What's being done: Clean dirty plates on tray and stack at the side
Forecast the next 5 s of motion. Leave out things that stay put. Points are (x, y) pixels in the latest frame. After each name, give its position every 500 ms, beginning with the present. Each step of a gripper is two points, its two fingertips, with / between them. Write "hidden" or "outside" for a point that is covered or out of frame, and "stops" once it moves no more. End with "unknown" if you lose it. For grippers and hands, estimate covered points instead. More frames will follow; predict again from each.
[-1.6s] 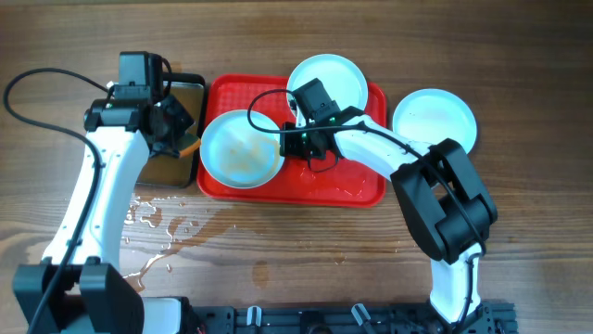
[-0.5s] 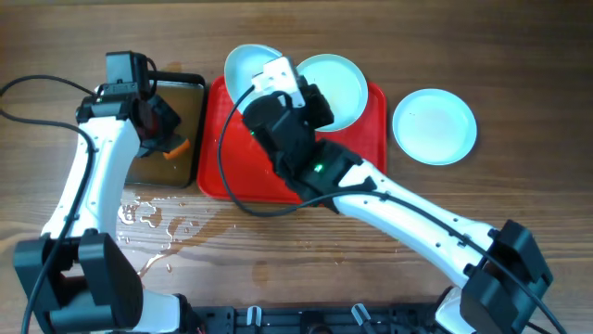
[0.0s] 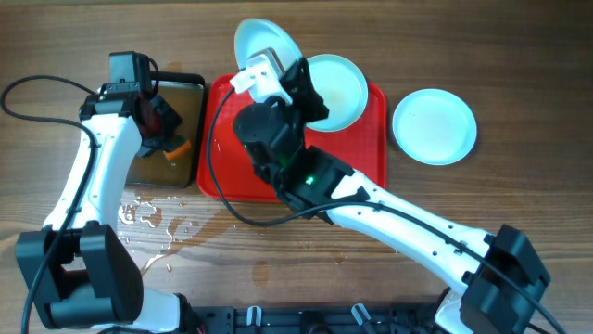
light blue plate with brown smear: (269, 58) (333, 81) (398, 104) (436, 120) (435, 125) stops
light blue plate with orange streaks: (327, 93) (327, 93) (327, 93) (327, 93) (327, 93) (328, 96) (290, 148) (290, 148) (285, 144) (263, 130) (261, 128)
orange and green sponge: (175, 145) (175, 145) (175, 145) (175, 144) (175, 144) (175, 143) (175, 143) (175, 143) (176, 143) (188, 141) (228, 135)
robot's left gripper: (164, 132)/(164, 132) (164, 132)/(164, 132) (164, 132)/(164, 132) (164, 131)/(164, 131) (163, 131)/(163, 130) (163, 130)/(163, 129) (163, 130)/(163, 129) (163, 130)/(163, 130) (163, 130)/(163, 129) (170, 128)/(170, 128) (227, 120)/(227, 120)
robot's right gripper: (303, 62)/(304, 62) (348, 85)/(348, 84) (479, 118)/(479, 119) (472, 129)/(482, 136) (382, 82)/(405, 89) (355, 120)/(361, 121) (319, 139)/(338, 140) (320, 131)/(333, 126) (323, 137)/(323, 137) (293, 130)/(304, 131) (298, 130)/(299, 130)

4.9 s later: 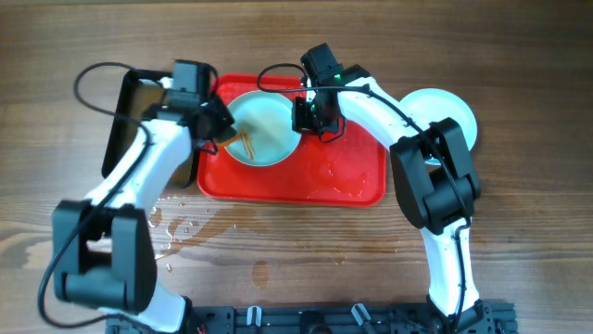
light blue plate with orange streaks: (261, 128) (261, 128) (261, 128) (261, 134) (257, 131) (251, 126) (249, 134) (248, 138) (246, 142) (253, 145) (249, 123)
orange and green sponge: (225, 135) (240, 134) (254, 133) (263, 146) (264, 150) (249, 141) (239, 138) (240, 142) (241, 147) (277, 155) (222, 105)
robot's left gripper: (218, 120)/(218, 120) (250, 135)/(250, 135) (249, 120)/(249, 120) (249, 142)/(249, 142) (263, 146)/(264, 146) (230, 116)/(230, 116) (252, 139)/(252, 139) (270, 120)/(270, 120) (230, 140)/(230, 140) (283, 158)/(283, 158) (218, 101)/(218, 101)
robot's right gripper: (298, 130)/(299, 130) (298, 130)/(299, 130) (298, 130)/(299, 130) (297, 132)/(297, 132) (291, 127)/(291, 127) (287, 131)/(287, 131) (287, 132)/(288, 132) (287, 131)/(287, 131) (283, 134)/(283, 134) (285, 133)/(286, 133) (287, 130)/(287, 130)

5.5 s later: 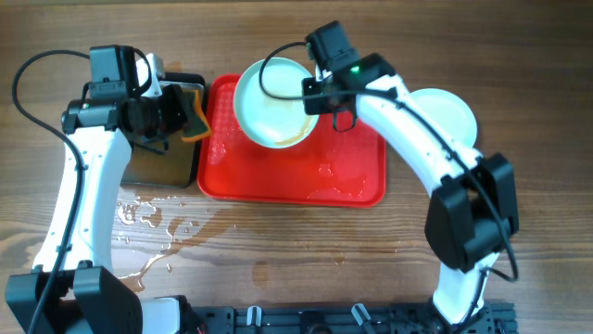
light blue plate with orange streaks: (276, 102) (299, 89) (327, 84) (380, 107) (442, 117) (430, 122) stops
orange and green sponge: (194, 117) (194, 117) (193, 117) (192, 116) (188, 114) (177, 125) (179, 135) (179, 132) stops
robot's left gripper: (190, 111)/(191, 111) (189, 112)/(189, 112) (189, 112)/(189, 112) (187, 110)/(187, 110) (184, 105)/(184, 105) (169, 109)/(170, 109) (174, 120)/(179, 117) (134, 107)/(178, 86) (129, 102)/(174, 81) stops
robot's right gripper: (320, 98)/(320, 98) (331, 82)/(331, 82) (329, 82)/(330, 82) (435, 96)/(435, 96) (470, 142)/(473, 144) (444, 128)/(467, 142) (406, 94)/(437, 102) (407, 81)/(441, 88) (434, 85)/(489, 86) (416, 99)/(472, 79) (398, 178)/(447, 158)

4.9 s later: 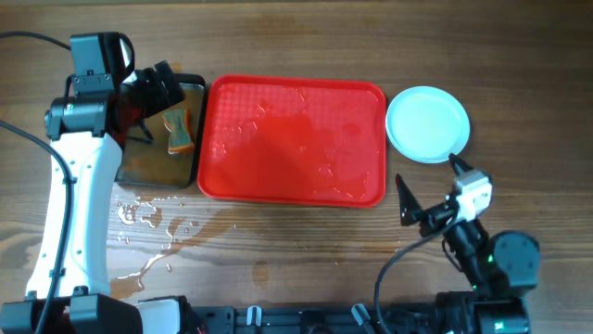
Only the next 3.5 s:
robot's left gripper: (130, 103)/(175, 82) (130, 103)/(175, 82) (130, 103)/(175, 82) (112, 105)/(162, 84) (132, 167)/(182, 159) (142, 177)/(193, 175) stops

